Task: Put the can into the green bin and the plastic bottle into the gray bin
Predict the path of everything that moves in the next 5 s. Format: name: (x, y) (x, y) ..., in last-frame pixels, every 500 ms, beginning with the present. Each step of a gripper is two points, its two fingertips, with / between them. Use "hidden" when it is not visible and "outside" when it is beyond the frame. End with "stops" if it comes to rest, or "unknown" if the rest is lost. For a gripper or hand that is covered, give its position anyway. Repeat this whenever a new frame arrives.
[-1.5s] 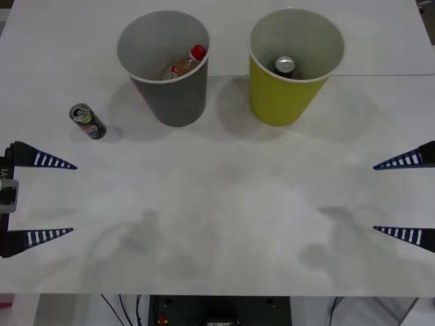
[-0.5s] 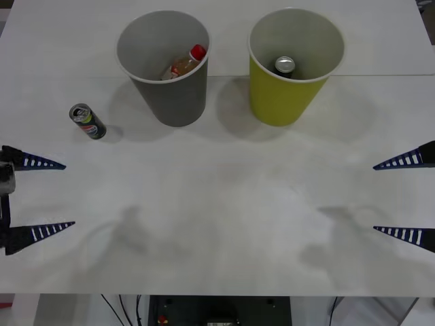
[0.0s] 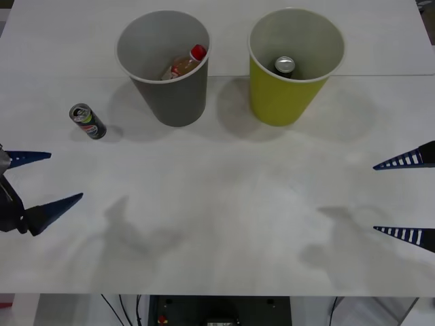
black Pepsi can: (88, 122) (88, 122) (88, 122) (88, 122) (88, 122) (88, 122) (88, 122) (88, 122) (88, 122) (86, 121) (80, 126)
robot's left gripper: (78, 197)/(49, 160) (90, 182)/(50, 158) (83, 164)/(41, 151) (84, 158)/(42, 150) (89, 149)/(49, 144) (99, 137)/(61, 132) (103, 125)/(65, 121) (106, 119)/(68, 116) (101, 117)/(74, 115) (89, 116)/(87, 116) (91, 119)/(88, 119)

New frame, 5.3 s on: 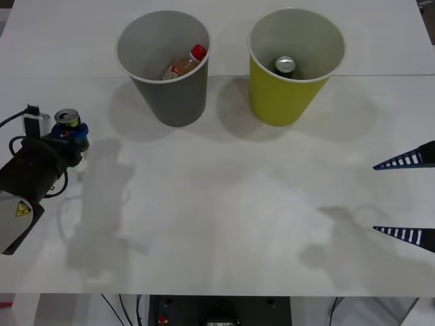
black Pepsi can: (72, 130) (56, 140) (40, 146) (50, 123) (95, 77) (148, 33) (197, 11) (238, 2) (275, 2) (297, 1) (297, 36)
robot's left gripper: (78, 124)/(76, 124) (64, 142)/(62, 141) (51, 146)/(49, 144) (55, 122)/(53, 120) (101, 96)/(99, 94) (156, 38)/(154, 35) outside (260, 1)/outside outside outside outside

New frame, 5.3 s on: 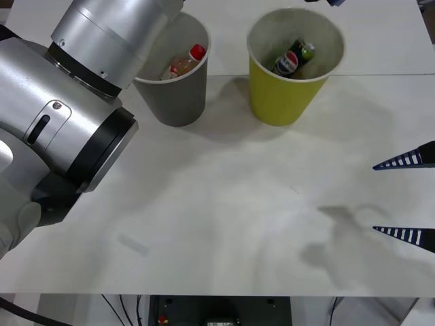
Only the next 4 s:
black Pepsi can: (294, 59) (286, 72) stops
robot's left gripper: outside outside (215, 17)/outside (128, 46)/(97, 1) (70, 103)/(41, 57) (51, 158)/(31, 109) (51, 202)/(39, 151) (48, 237)/(47, 182) (53, 240)/(51, 183)

